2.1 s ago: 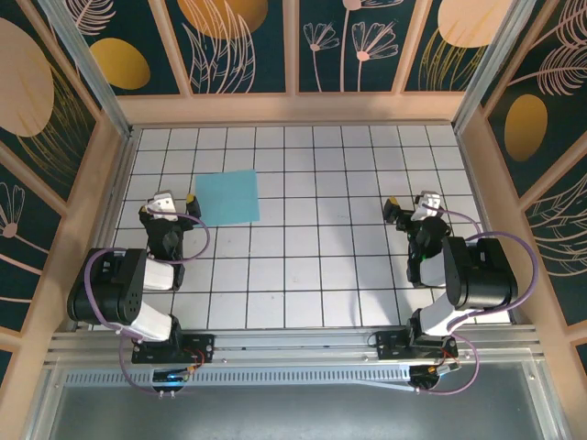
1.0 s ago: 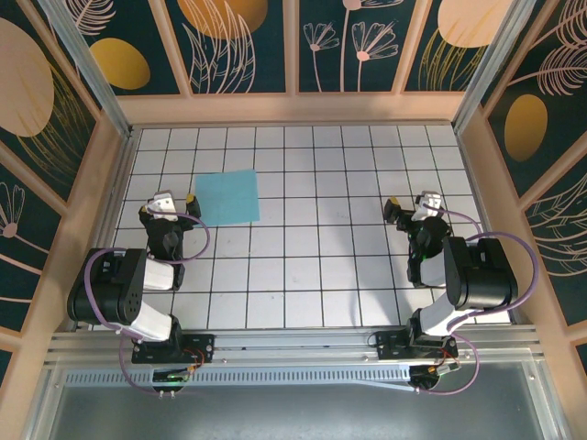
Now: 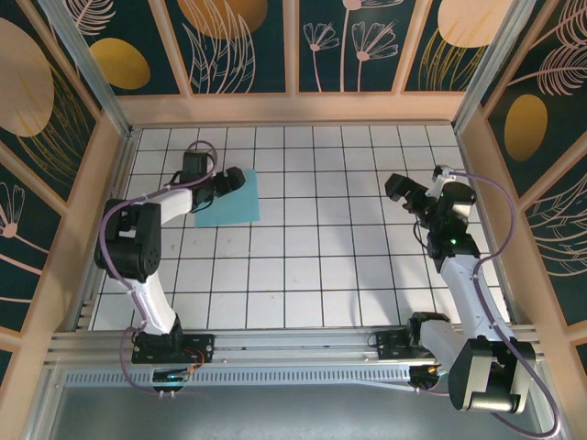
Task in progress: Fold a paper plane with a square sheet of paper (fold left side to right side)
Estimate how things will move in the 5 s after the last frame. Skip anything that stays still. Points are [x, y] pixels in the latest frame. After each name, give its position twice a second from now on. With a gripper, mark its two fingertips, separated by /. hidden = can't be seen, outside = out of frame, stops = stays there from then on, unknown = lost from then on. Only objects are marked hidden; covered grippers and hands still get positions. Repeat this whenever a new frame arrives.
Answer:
light blue paper sheet: [227, 198] [227, 198] [240, 216] [263, 229] [287, 241] [297, 246] [297, 246] [298, 246] [300, 246] [299, 244] [300, 238]
robot's left gripper: [218, 188]/[239, 178] [229, 194]/[249, 184] [242, 212]/[260, 203] [263, 230]/[282, 221] [292, 238]/[310, 228] [297, 238]/[317, 226] [273, 240]/[285, 235] [274, 250]/[279, 248] stops
robot's right gripper: [392, 178]/[416, 189] [387, 180]/[411, 192] [388, 178]/[411, 191] [385, 181]/[408, 195] [385, 183]/[407, 197] [382, 188]/[405, 202] [332, 199]/[361, 203] [302, 225]/[331, 222] [302, 229]/[330, 225] [298, 235]/[320, 232] [297, 239]/[310, 238]

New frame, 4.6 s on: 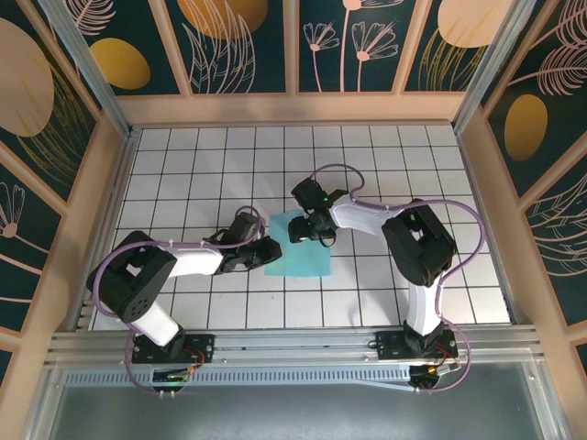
light blue paper sheet: [299, 244] [300, 237] [302, 230] [311, 211] [319, 195] [314, 197] [309, 200] [307, 205] [307, 228] [301, 243] [300, 241]
robot's left gripper: [276, 255]/[280, 253] [276, 253]/[283, 250] [254, 230]/[273, 223] [244, 200]/[266, 202] [265, 192]/[281, 208] [281, 189]/[290, 209] [285, 195]/[287, 199] [285, 196]/[285, 196] [288, 224]/[288, 224] [280, 234]/[280, 234] [278, 237]/[278, 237]
robot's right gripper: [297, 238]/[317, 235] [296, 239]/[308, 237] [296, 228]/[304, 228] [317, 189]/[321, 189] [321, 190]/[321, 188] [314, 198]/[313, 196] [313, 199]/[313, 197] [320, 190]/[325, 182] [333, 189]/[343, 189] [324, 226]/[324, 226] [326, 237]/[326, 237]

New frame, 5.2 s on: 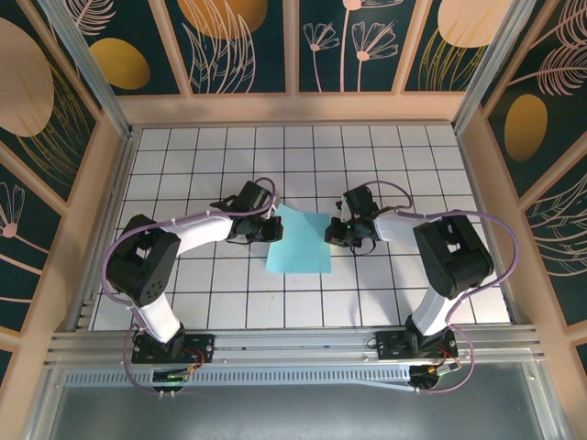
robot's left gripper: [279, 235]/[280, 235] [289, 231]/[298, 230] [297, 229]/[308, 227] [299, 230]/[306, 229] [300, 230]/[301, 229] [301, 230]/[301, 230] [301, 229]/[301, 229] [301, 229]/[301, 229] [300, 229]/[302, 229] [285, 220]/[296, 217] [285, 238]/[298, 235]
robot's right gripper: [326, 240]/[327, 240] [324, 239]/[324, 239] [321, 238]/[321, 238] [319, 238]/[319, 238] [318, 238]/[319, 238] [325, 224]/[334, 227] [316, 230]/[328, 236] [308, 237]/[317, 241] [311, 238]/[312, 239] [313, 240]/[313, 240] [313, 242]/[313, 242]

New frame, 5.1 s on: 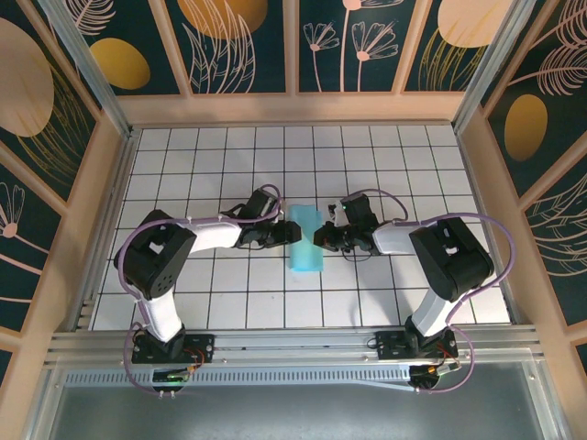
robot's right gripper: [313, 242]/[313, 242] [313, 244]/[315, 245] [315, 235]/[324, 238] [331, 222]/[342, 226] [338, 222]/[350, 226] [338, 222]/[350, 227] [338, 222]/[350, 227] [335, 225]/[345, 229] [318, 242]/[318, 242] [313, 246]/[313, 247] [313, 246]/[313, 247]

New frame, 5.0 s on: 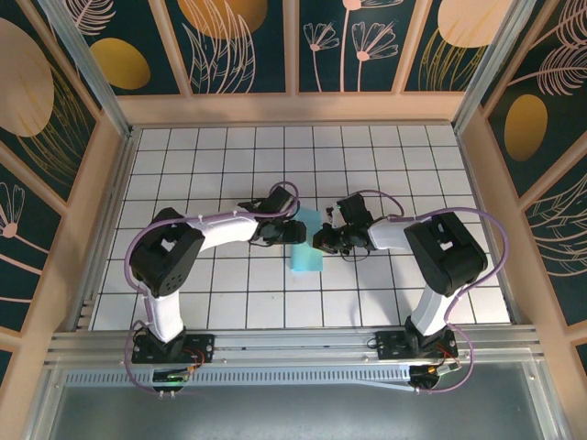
robot's left gripper: [283, 237]/[300, 236] [294, 217]/[294, 217] [301, 238]/[301, 238] [295, 249]/[295, 249] [287, 247]/[287, 247] [285, 238]/[285, 238] [299, 246]/[299, 246] stops
robot's right gripper: [313, 246]/[313, 247] [313, 247]/[313, 247] [313, 246]/[313, 247] [313, 247]/[313, 247] [313, 247]/[313, 247] [313, 247]/[313, 247] [313, 247]/[313, 247] [313, 247]/[313, 247] [313, 244]/[313, 244] [302, 229]/[302, 229] [301, 235]/[301, 235]

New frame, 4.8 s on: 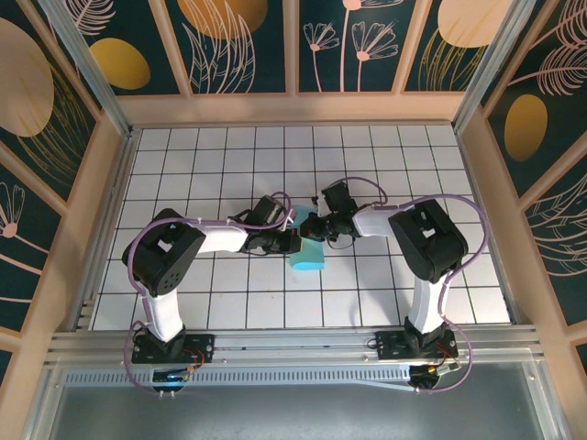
robot's left gripper: [300, 248]/[300, 248] [296, 252]/[296, 252] [289, 267]/[289, 267] [286, 268]/[286, 268] [295, 259]/[295, 259] [293, 266]/[293, 266] [287, 261]/[287, 261] [290, 245]/[290, 245] [291, 250]/[291, 250] stops
robot's right gripper: [301, 235]/[301, 235] [300, 235]/[300, 235] [300, 235]/[300, 235] [300, 235]/[300, 235] [299, 235]/[299, 235] [299, 235]/[299, 235] [298, 236]/[298, 236] [298, 235]/[298, 235] [298, 235]/[298, 235] [300, 220]/[300, 220] [300, 253]/[301, 253]

